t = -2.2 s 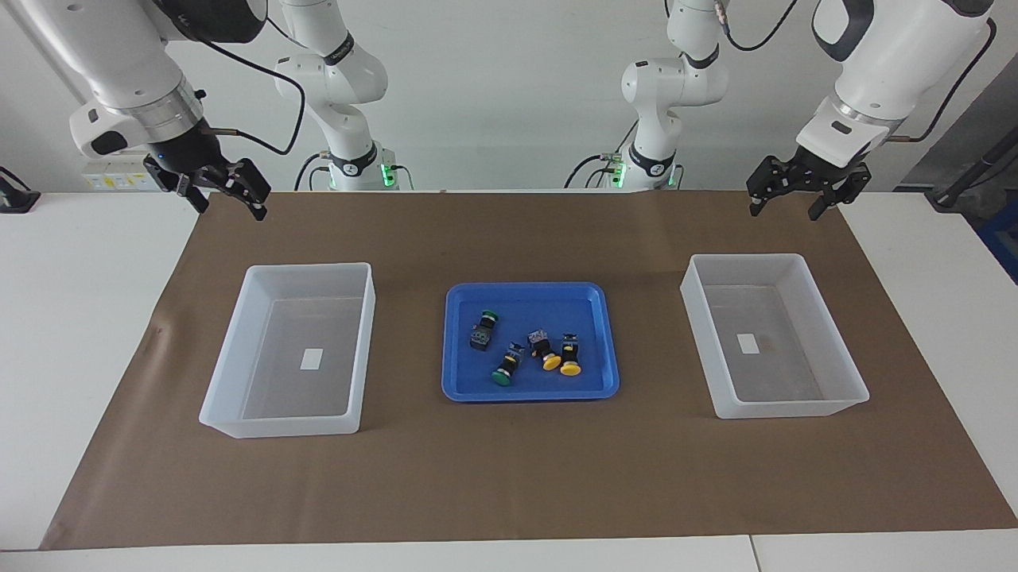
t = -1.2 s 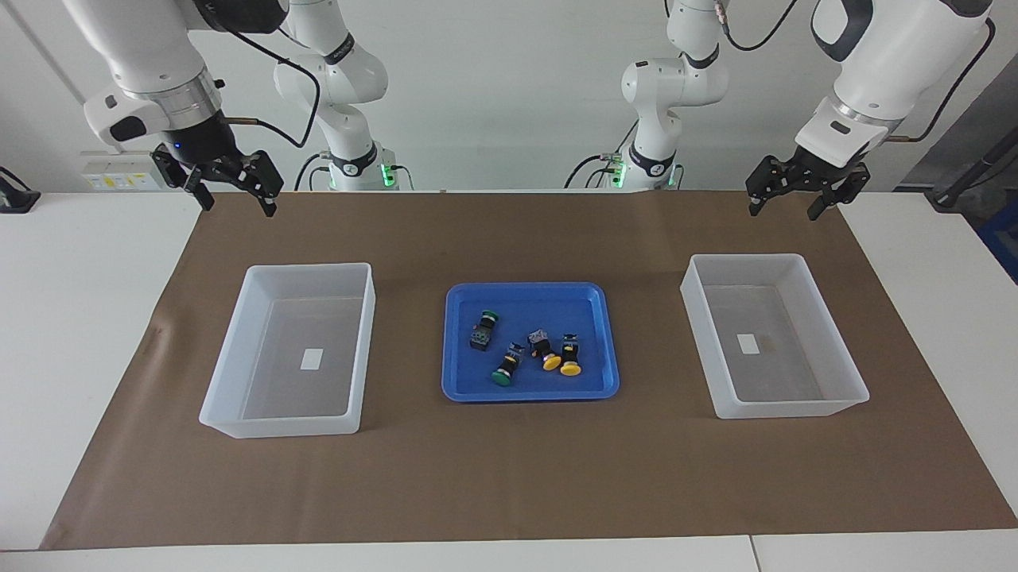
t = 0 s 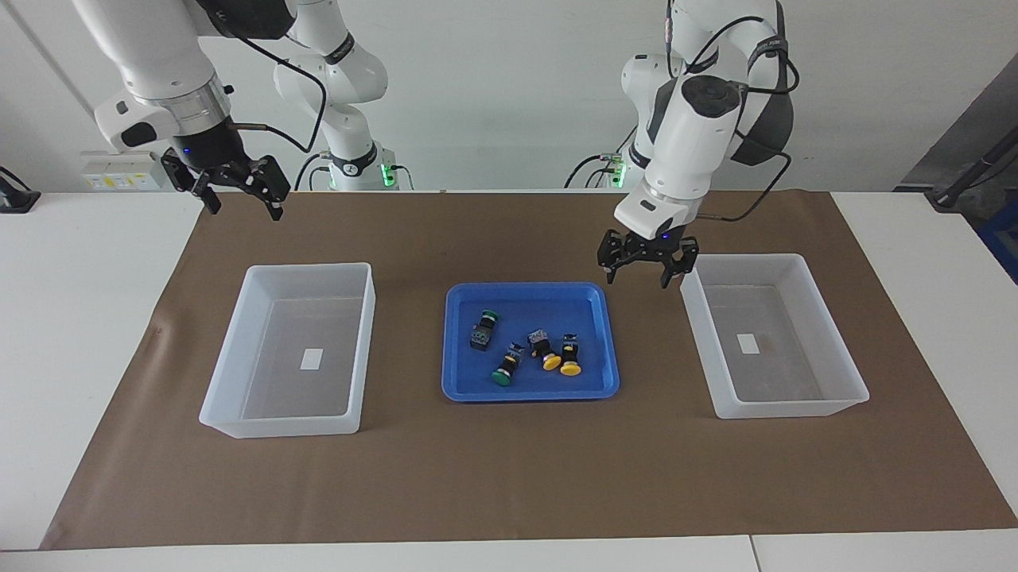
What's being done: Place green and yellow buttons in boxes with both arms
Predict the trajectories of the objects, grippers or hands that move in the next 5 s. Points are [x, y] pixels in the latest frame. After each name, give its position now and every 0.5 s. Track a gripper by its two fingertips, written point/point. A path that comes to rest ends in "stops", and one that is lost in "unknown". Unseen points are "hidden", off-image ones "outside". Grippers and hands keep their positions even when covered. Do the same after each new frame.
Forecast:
yellow push button: [569, 356] [569, 356] [569, 356] [569, 356] [570, 355] [571, 351] [609, 329] [717, 333] [789, 341] [789, 366] [783, 371]
robot's left gripper: [597, 296]/[646, 300] [575, 322]/[621, 326] [557, 341]/[600, 342] [552, 345]/[593, 346] [556, 347]/[586, 347] [565, 335]/[579, 335] [638, 315]/[653, 313] [745, 326]/[761, 324] [767, 338]/[783, 336] [771, 357]/[786, 355] [760, 364]/[775, 363]
robot's right gripper: [226, 213]/[284, 219] [240, 218]/[296, 224] [241, 218]/[297, 224] [241, 218]/[297, 224] [241, 218]/[297, 224] [247, 217]/[302, 225] [314, 246]/[366, 254] [427, 304]/[472, 314] [462, 317]/[504, 326] [464, 320]/[501, 328] [470, 327]/[495, 333]

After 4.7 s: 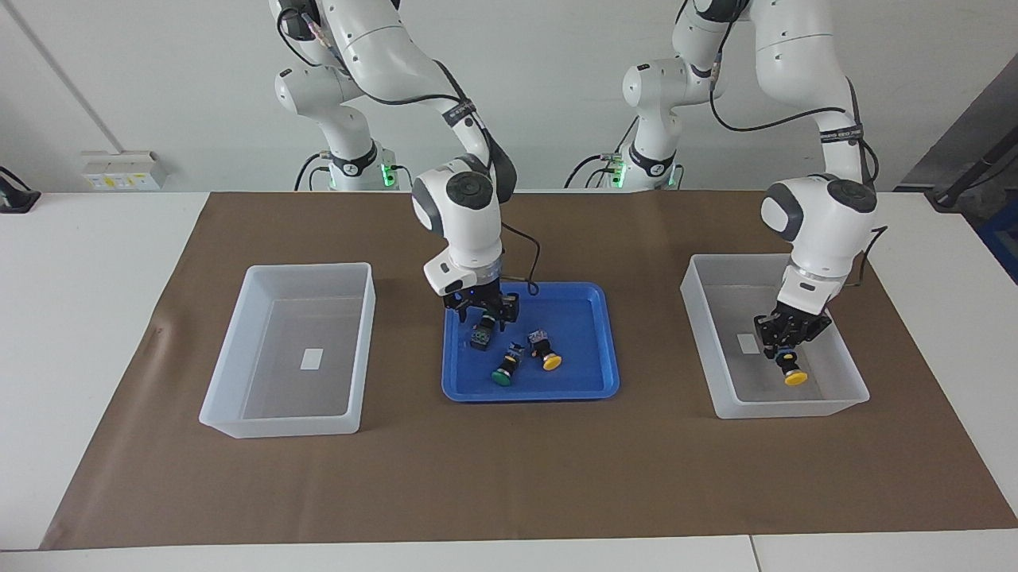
yellow push button: [544, 350] [544, 350] [544, 350] [544, 350] [544, 350] [544, 350] [544, 350] [544, 350] [544, 348] [574, 344] [653, 337]
green push button: [484, 331] [484, 331] [482, 325] [479, 316] [337, 323] [297, 353] [296, 359] stops
robot's left gripper: [765, 361]/[780, 360] [762, 365]/[777, 364] [768, 357]/[805, 355] [756, 327]/[802, 326] [673, 316]/[717, 313] [570, 320]/[612, 313] [529, 353]/[569, 341] [530, 355]/[563, 344] [531, 348]/[548, 342] [556, 342]/[573, 336] [703, 337]/[721, 331]
robot's right gripper: [467, 323]/[499, 331] [472, 330]/[497, 335] [477, 332]/[495, 336] [442, 295]/[462, 299] [313, 324]/[335, 325] [286, 354]/[307, 354] [289, 359]/[308, 358] [272, 356]/[311, 356] [283, 340]/[332, 339] [341, 324]/[388, 330] [421, 334]/[464, 347]

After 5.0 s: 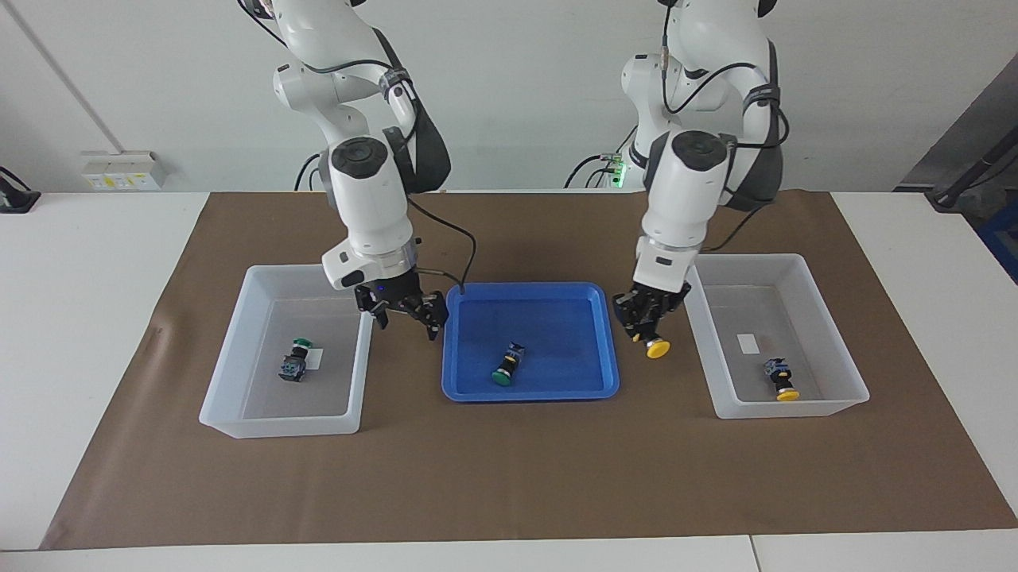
yellow push button: [651, 337] [769, 347] [786, 350] [773, 369] [767, 380] [760, 382] stops
green push button: [507, 365] [507, 365] [507, 365] [504, 364] [501, 361] [422, 340] [337, 341] [324, 344] stops
robot's left gripper: [701, 337]/[719, 331] [763, 343]/[783, 340] [759, 355]/[778, 352] [750, 372]/[768, 370] [745, 377]/[772, 374] [743, 371]/[786, 367] [755, 327]/[803, 326] [759, 252]/[812, 255] [759, 221]/[817, 225] stops
robot's right gripper: [420, 334]/[463, 347] [484, 348]/[523, 365] [488, 348]/[526, 364] [493, 355]/[519, 366] [478, 348]/[493, 353] [361, 325]/[379, 326] [314, 344]/[331, 343] [316, 335]/[332, 333] [300, 335]/[344, 332] [285, 311]/[336, 313] [222, 237]/[279, 243]

